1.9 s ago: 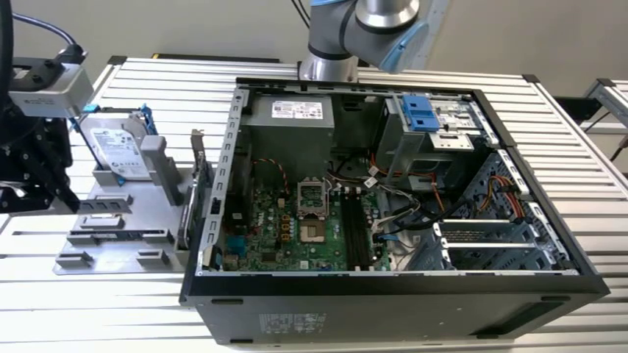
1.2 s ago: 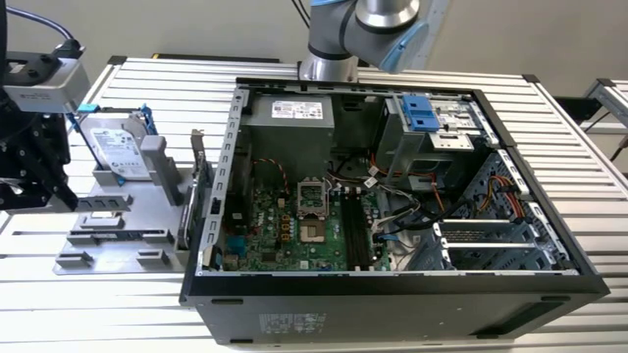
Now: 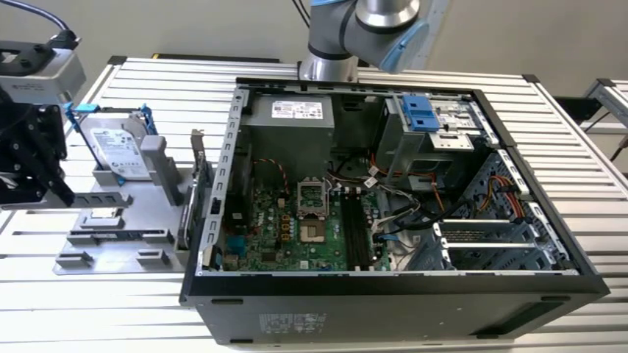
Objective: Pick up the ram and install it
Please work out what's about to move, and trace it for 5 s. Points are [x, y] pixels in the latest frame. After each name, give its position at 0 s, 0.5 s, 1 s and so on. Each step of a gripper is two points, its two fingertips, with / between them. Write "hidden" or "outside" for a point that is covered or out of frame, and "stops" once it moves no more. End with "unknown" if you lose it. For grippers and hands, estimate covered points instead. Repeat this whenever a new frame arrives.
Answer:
RAM stick: [65, 200] [63, 199] [62, 197] [60, 195] [59, 193] [58, 191] [57, 189] [55, 187] [54, 185] stops
gripper: [64, 202]/[64, 202] [63, 200]/[63, 200] [61, 198]/[61, 198] [59, 196]/[59, 196] [57, 194]/[57, 194] [55, 192]/[55, 192] [53, 190]/[53, 190] [51, 188]/[51, 188] [49, 185]/[49, 185] stops

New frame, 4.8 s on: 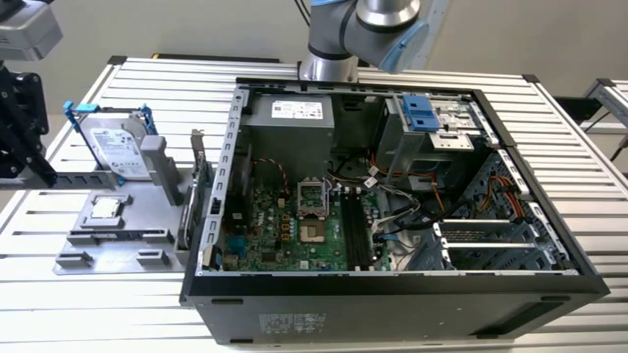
RAM stick: [52, 181] [52, 181] [53, 180] [55, 180] [57, 180] [60, 180] [62, 179] [64, 179] [67, 179] [70, 179] [73, 179]
gripper: [46, 182]/[46, 182] [46, 181]/[46, 181] [47, 181]/[47, 181] [50, 181]/[50, 181] [54, 181]/[54, 181] [58, 181]/[58, 181] [62, 180]/[62, 180] [65, 180]/[65, 180] [68, 180]/[68, 180] [71, 180]/[71, 180] [74, 180]/[74, 180]

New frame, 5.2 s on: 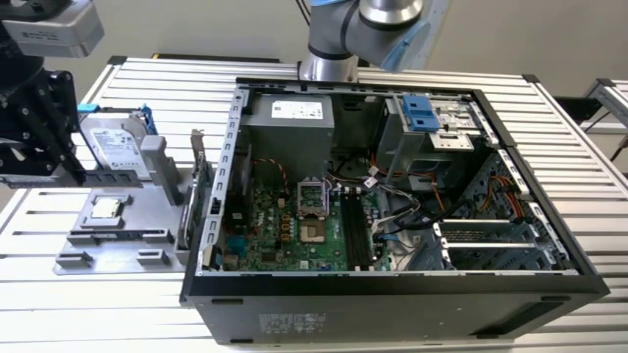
RAM stick: [75, 179] [79, 179] [82, 179] [86, 178] [90, 178] [94, 178] [98, 178] [103, 178] [107, 178] [111, 178] [115, 178]
gripper: [75, 180]/[75, 180] [79, 180]/[79, 180] [82, 180]/[82, 180] [86, 180]/[86, 180] [90, 180]/[90, 180] [95, 179]/[95, 179] [99, 179]/[99, 179] [104, 179]/[104, 179] [109, 179]/[109, 179] [114, 179]/[114, 179] [118, 179]/[118, 179]

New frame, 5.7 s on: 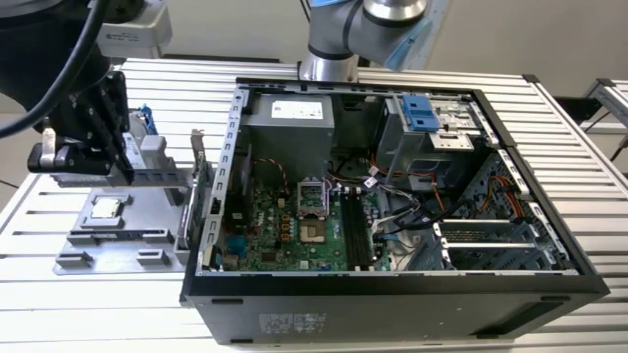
RAM stick: [121, 178] [126, 178] [130, 178] [135, 178] [140, 178] [145, 178] [149, 178] [153, 178] [158, 178] [164, 178] [172, 179]
gripper: [124, 179]/[124, 179] [128, 179]/[128, 179] [133, 179]/[133, 179] [137, 179]/[137, 179] [142, 179]/[142, 179] [146, 180]/[146, 180] [150, 180]/[150, 180] [155, 180]/[155, 180] [161, 180]/[161, 180] [168, 180]/[168, 180] [176, 180]/[176, 180]

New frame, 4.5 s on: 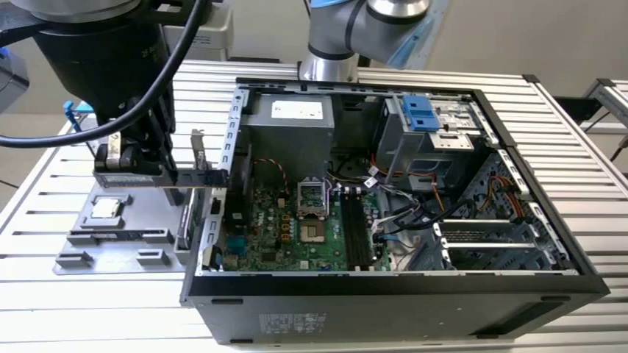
RAM stick: [164, 178] [172, 179] [179, 179] [187, 179] [196, 179] [204, 179] [212, 179] [221, 179] [231, 179] [241, 179] [249, 179]
gripper: [168, 180]/[168, 180] [176, 180]/[176, 180] [183, 180]/[183, 180] [192, 180]/[192, 180] [200, 180]/[200, 180] [208, 180]/[208, 180] [217, 180]/[217, 180] [226, 180]/[226, 180] [235, 180]/[235, 180] [243, 180]/[243, 180] [250, 180]/[250, 180]

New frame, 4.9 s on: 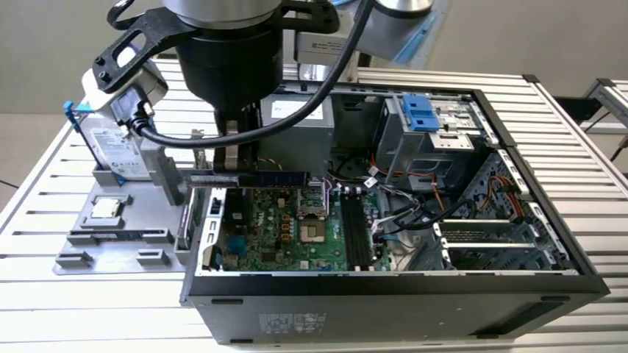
RAM stick: [247, 179] [255, 179] [261, 179] [268, 179] [273, 179] [279, 179] [284, 179] [290, 179] [296, 179] [301, 179] [306, 179]
gripper: [249, 180]/[249, 180] [256, 180]/[256, 180] [263, 180]/[263, 180] [270, 180]/[270, 180] [276, 180]/[276, 180] [282, 180]/[282, 180] [288, 180]/[288, 180] [294, 180]/[294, 180] [299, 180]/[299, 180] [304, 180]/[304, 180] [310, 180]/[310, 180]

